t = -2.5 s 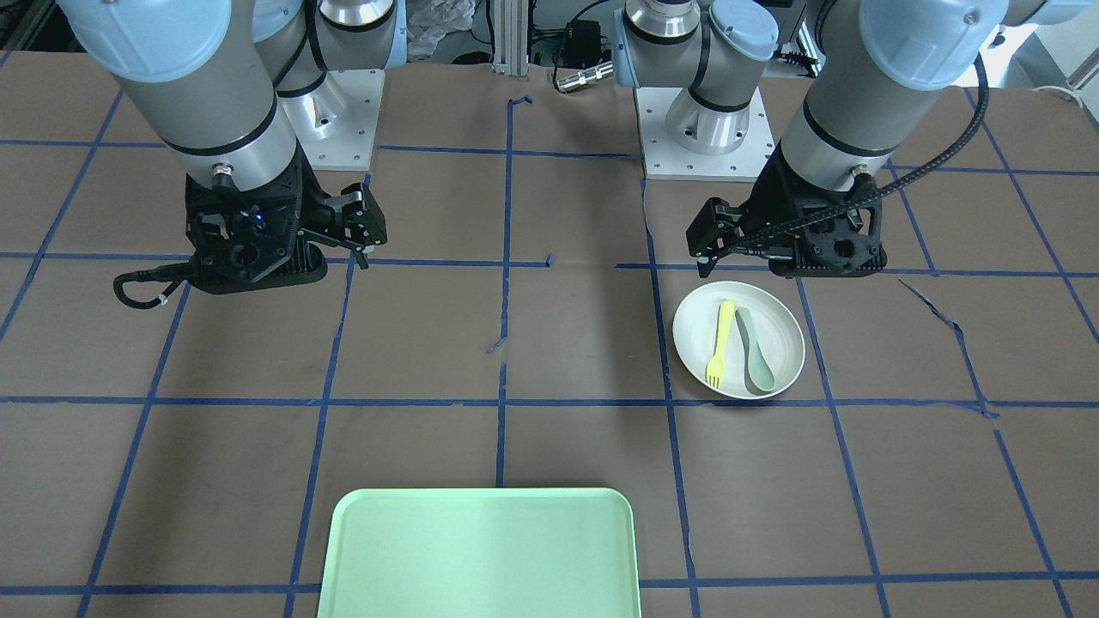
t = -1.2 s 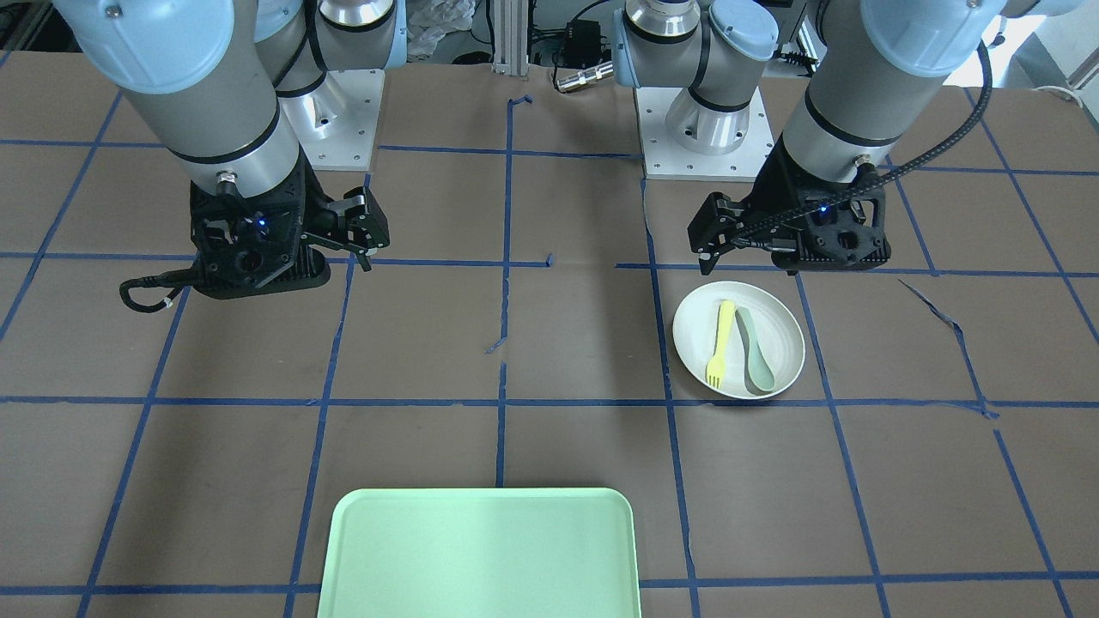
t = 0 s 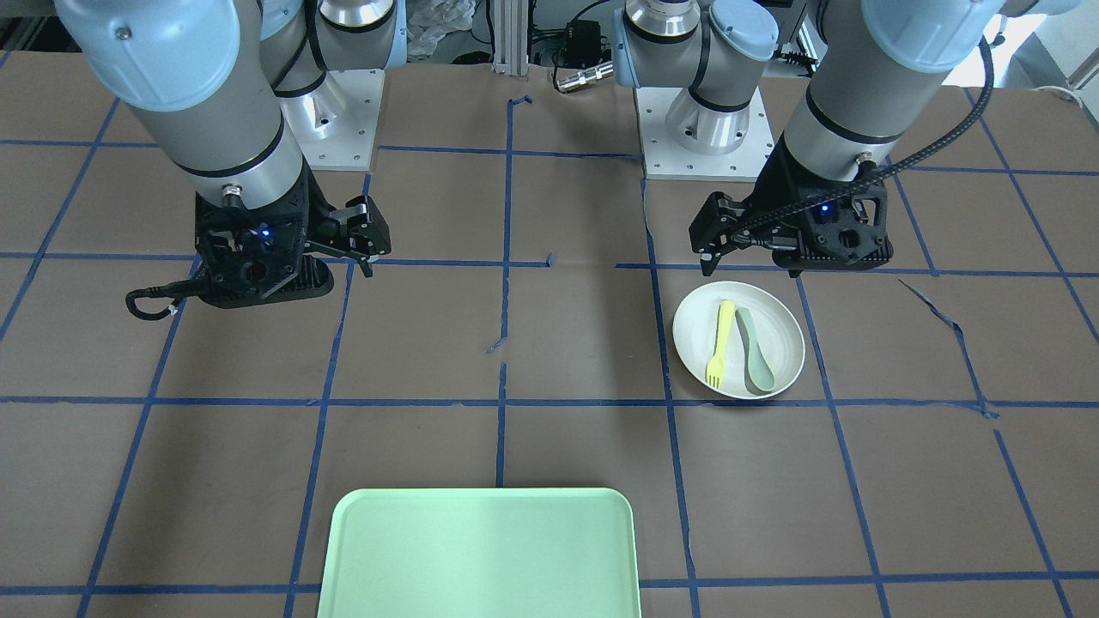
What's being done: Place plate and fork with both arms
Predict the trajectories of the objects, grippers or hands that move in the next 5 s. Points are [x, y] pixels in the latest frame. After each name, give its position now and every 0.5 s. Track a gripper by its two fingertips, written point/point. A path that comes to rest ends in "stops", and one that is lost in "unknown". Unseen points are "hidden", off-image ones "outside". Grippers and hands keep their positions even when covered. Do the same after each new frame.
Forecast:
robot's left gripper: [785, 272]/[707, 272] [787, 272]/[708, 273] [806, 278]/[729, 282] [846, 279]/[771, 288] [881, 287]/[812, 296] [880, 317]/[819, 325] [858, 321]/[808, 324] [828, 324]/[782, 324] [818, 330]/[777, 330] [798, 333]/[784, 332] [795, 335]/[793, 335]

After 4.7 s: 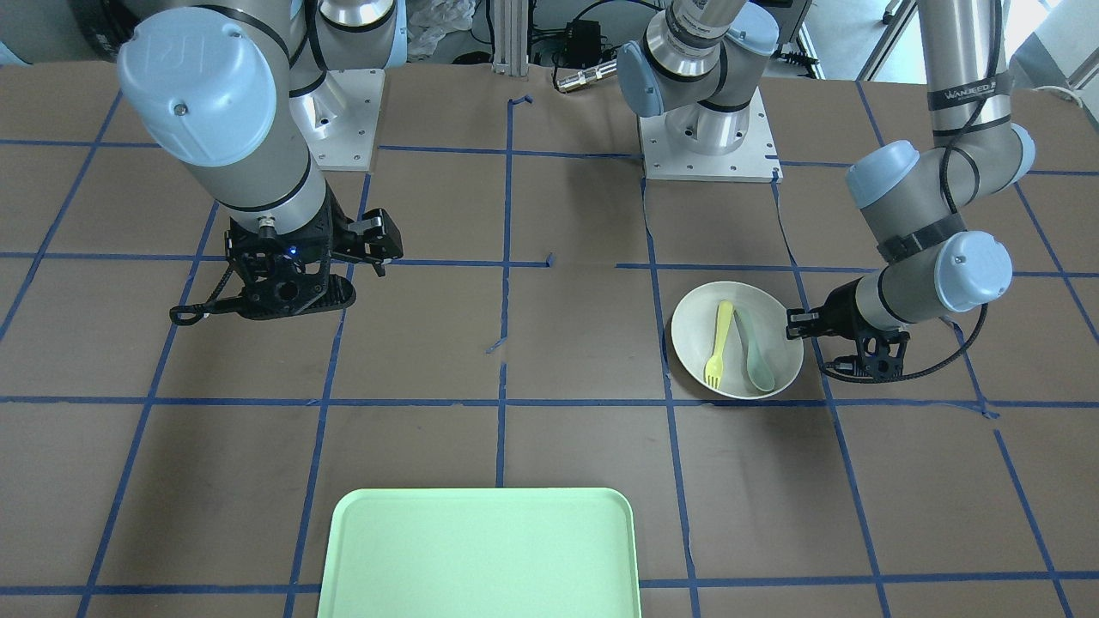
white round plate: [737, 340] [744, 348] [747, 354] [750, 359] [744, 364] [684, 397] [619, 456] [567, 507] [522, 554] [495, 579] [486, 584]
yellow plastic fork: [718, 343] [726, 351] [728, 359] [730, 364] [722, 369] [662, 403] [598, 463] [548, 513] [504, 559] [478, 585] [469, 590]
pale green spoon: [754, 350] [760, 358] [761, 364] [763, 370] [761, 377] [703, 409] [638, 466] [587, 515] [543, 561] [517, 586] [507, 592]
robot's left gripper: [794, 333]/[787, 333] [799, 338]/[797, 338] [806, 348]/[803, 348] [818, 344]/[816, 344] [808, 352]/[806, 351] [727, 395]/[725, 395] [666, 446]/[664, 447] [626, 501]/[624, 502] [587, 535]/[584, 536] [565, 544]/[562, 545] [557, 555]/[553, 556]

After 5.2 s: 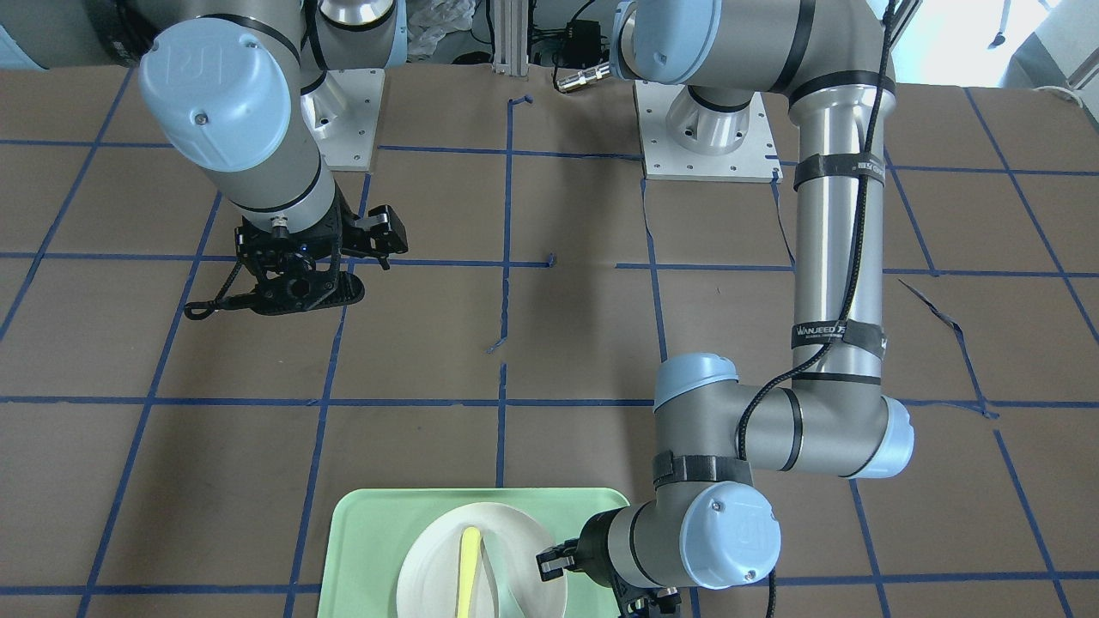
robot's left gripper: [555, 555]/[549, 557] [588, 529]/[534, 545] [693, 455]/[623, 469] [800, 370]/[722, 374] [821, 305]/[748, 303] [821, 291]/[752, 290] [821, 284]/[752, 283] [818, 280]/[750, 280] [814, 277]/[746, 277] stops
robot's right gripper: [382, 263]/[302, 275] [376, 268]/[293, 279] [386, 302]/[303, 314] [413, 357]/[333, 368] [442, 418]/[364, 432] [454, 480]/[381, 494] [460, 529]/[411, 534] [469, 559]/[429, 561] [474, 575]/[432, 576] stops

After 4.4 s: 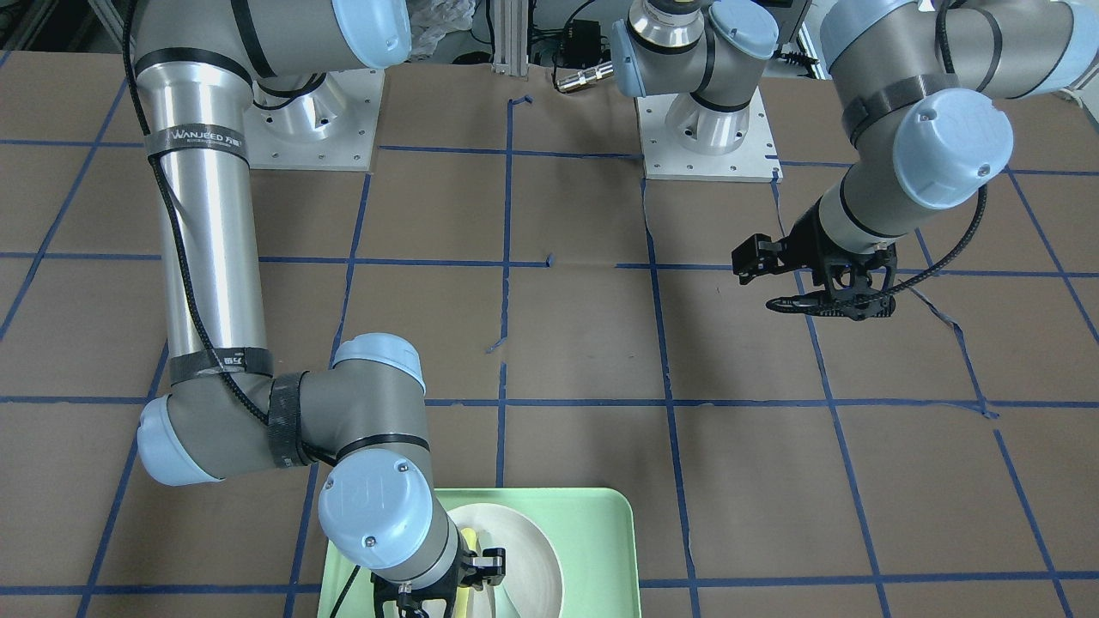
yellow plastic fork: [464, 594] [462, 594] [460, 594] [459, 594] [419, 592] [379, 590] [365, 589] [373, 590] stops
robot's left gripper: [810, 279]/[743, 278] [808, 279]/[742, 279] [811, 278]/[744, 278] [817, 278]/[749, 277] [824, 277]/[756, 277] [830, 278]/[762, 279] stops
robot's right gripper: [477, 581]/[433, 583] [476, 579]/[434, 581] [474, 577]/[437, 578] [462, 573]/[447, 574] [467, 567]/[452, 567] [419, 553]/[402, 556] [359, 555]/[343, 557] [373, 571]/[358, 572] [393, 566]/[352, 571] [389, 529]/[314, 538] [353, 426]/[270, 436]

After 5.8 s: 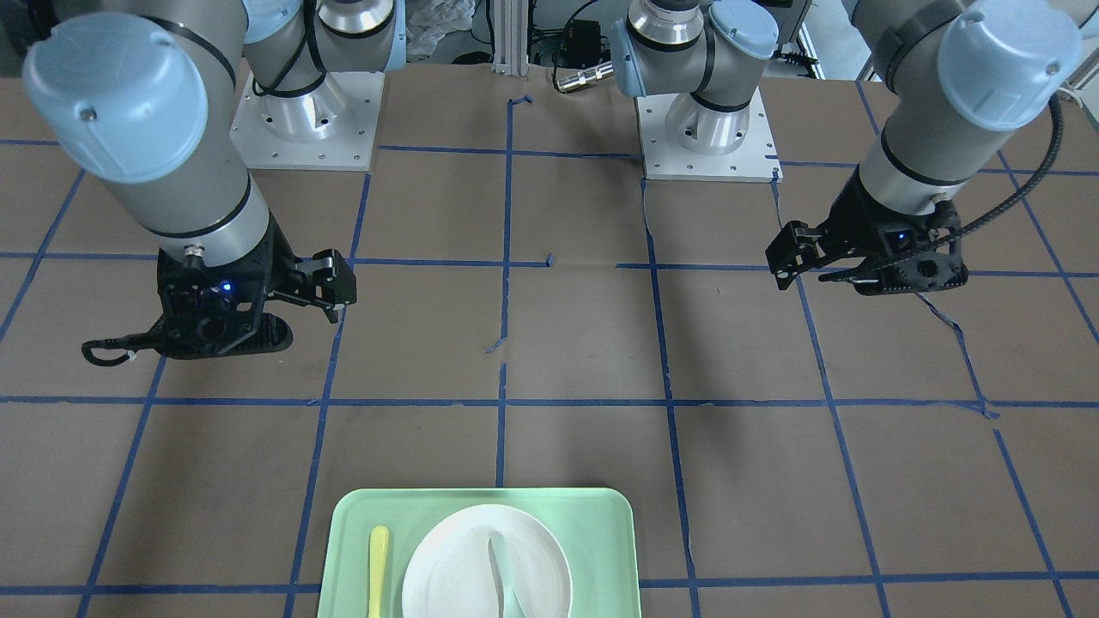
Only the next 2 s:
robot's left gripper: [866, 275]/[788, 281] [852, 274]/[775, 278] [811, 271]/[733, 270] [809, 258]/[729, 256] [810, 253]/[729, 251]
robot's right gripper: [330, 284]/[238, 291] [341, 232]/[250, 238] [348, 231]/[258, 236] [343, 239]/[253, 243] [342, 246]/[251, 251]

